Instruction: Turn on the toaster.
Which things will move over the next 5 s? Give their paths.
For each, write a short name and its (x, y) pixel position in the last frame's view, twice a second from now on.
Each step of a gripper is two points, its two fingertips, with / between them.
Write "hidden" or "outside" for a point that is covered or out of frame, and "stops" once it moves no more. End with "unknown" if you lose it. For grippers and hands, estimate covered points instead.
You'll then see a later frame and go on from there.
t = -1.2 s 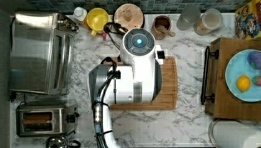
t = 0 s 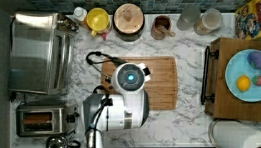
gripper: (122, 84)/(118, 83) (96, 95)/(91, 95) (76, 112)/(72, 112) (68, 117)/(64, 118) (68, 119)/(64, 120) (74, 120)/(71, 120) (75, 117)/(71, 117) (77, 115)/(73, 115) stops

